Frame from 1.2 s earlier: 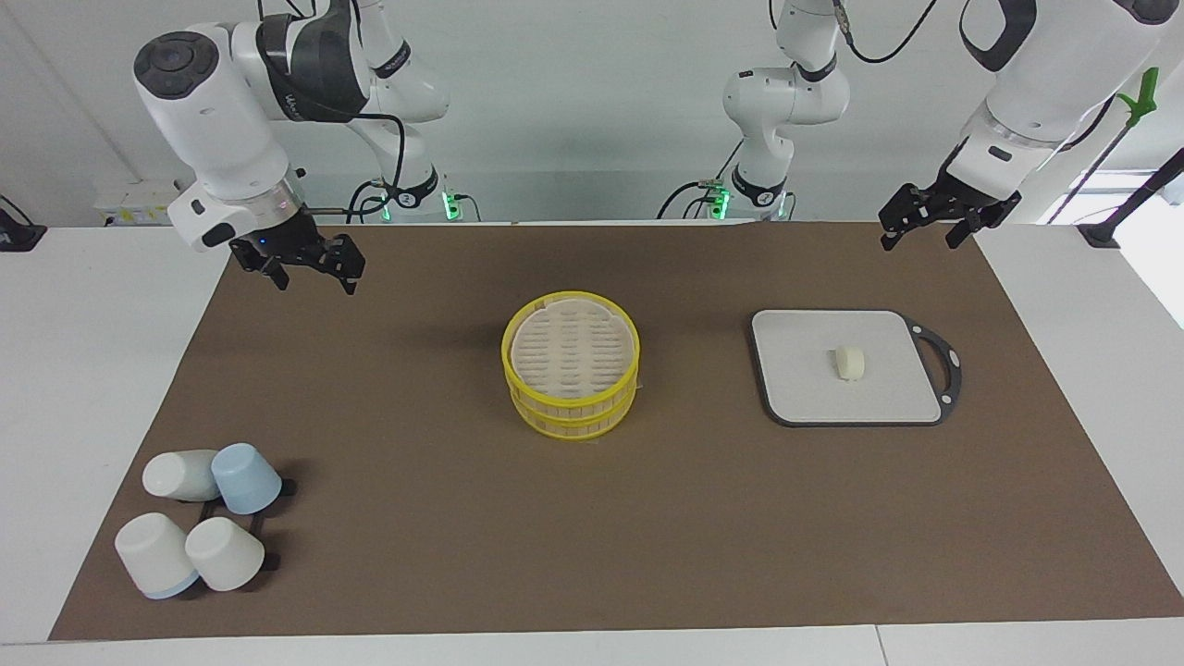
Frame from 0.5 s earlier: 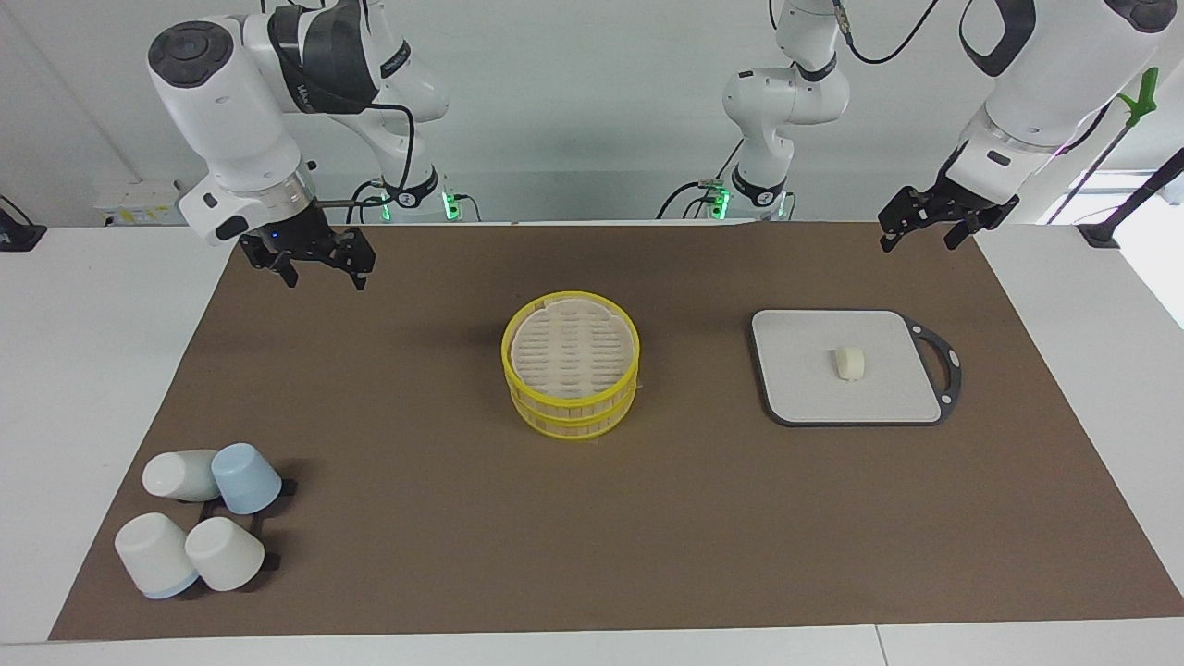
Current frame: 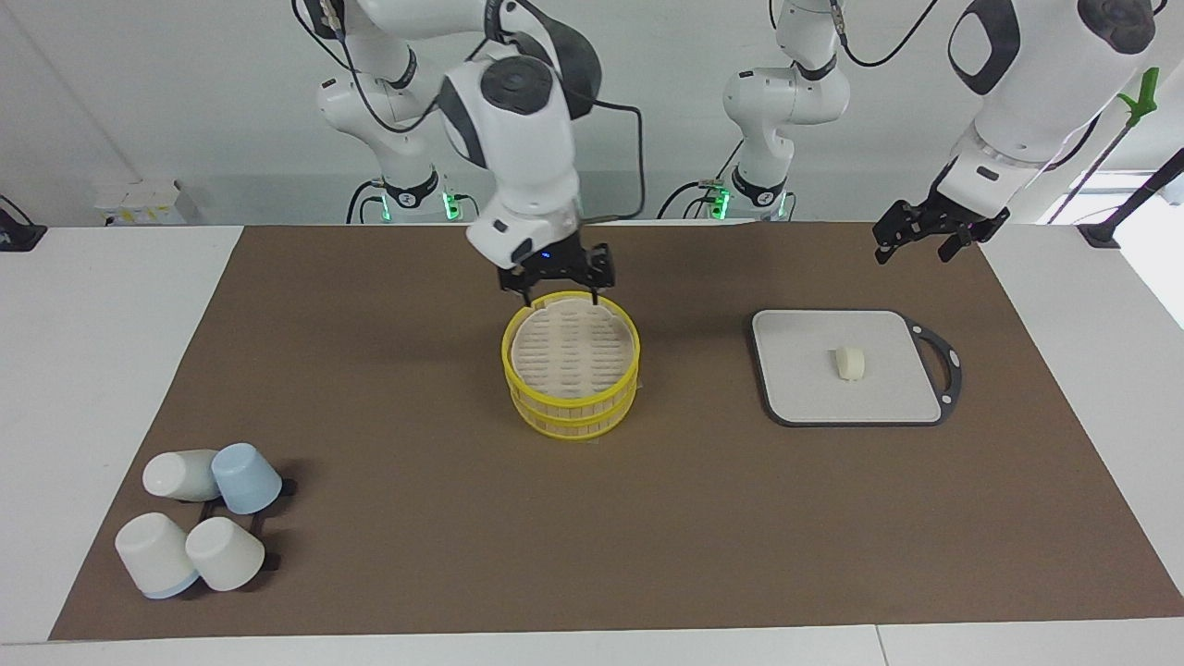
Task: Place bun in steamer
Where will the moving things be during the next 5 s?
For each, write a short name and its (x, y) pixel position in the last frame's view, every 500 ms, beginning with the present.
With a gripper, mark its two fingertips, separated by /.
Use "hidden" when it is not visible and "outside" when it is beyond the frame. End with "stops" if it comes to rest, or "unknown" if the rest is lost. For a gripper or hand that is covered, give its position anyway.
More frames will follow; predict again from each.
yellow-rimmed steamer lid: (572, 352) (572, 352) (572, 352) (552, 350) (441, 347) (324, 351) (309, 349) (309, 348) (427, 374) (496, 370) (557, 361)
small white bun: (849, 363) (849, 363) (848, 364) (849, 363) (808, 359) (645, 360) (579, 366) (577, 366) (577, 366) hidden hidden
robot's left gripper: (882, 260)/(941, 257) (835, 332)/(883, 333) (821, 357)/(868, 361) (834, 361)/(853, 363) (816, 356)/(834, 354) (602, 353)/(620, 349) (564, 369)/(582, 366) (562, 366)/(609, 356) (749, 317)/(801, 305) (881, 268)/(936, 263) (876, 245)/(935, 241)
robot's right gripper: (530, 305)/(591, 303) (628, 342)/(680, 339) (634, 347)/(661, 346) (633, 346)/(638, 346) (491, 340)/(497, 339) (401, 338)/(406, 337) (389, 336)/(395, 336) (390, 335)/(395, 335) (495, 352)/(500, 350) (626, 342)/(631, 340) (619, 350)/(624, 349)

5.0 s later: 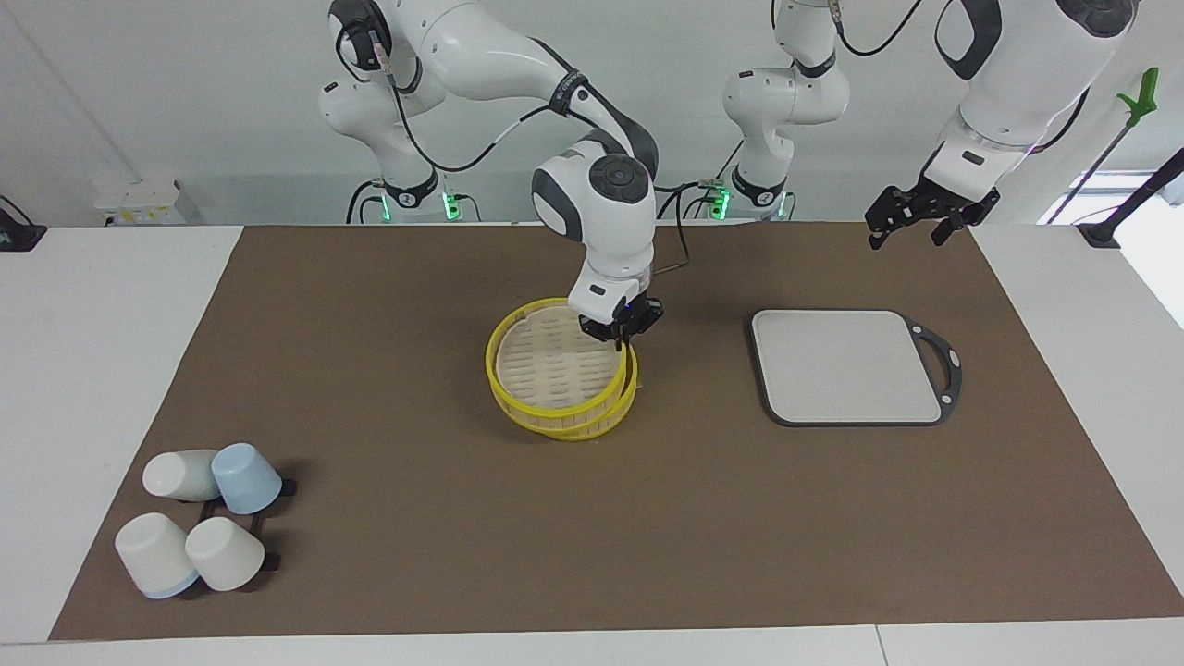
robot's right gripper: (619, 350)/(624, 349) (623, 345)/(627, 344) (638, 342)/(643, 341) (633, 343)/(638, 342) (619, 345)/(641, 340) (564, 331)/(621, 325) (338, 295)/(405, 295) (336, 262)/(399, 261) (305, 272)/(369, 274) stops

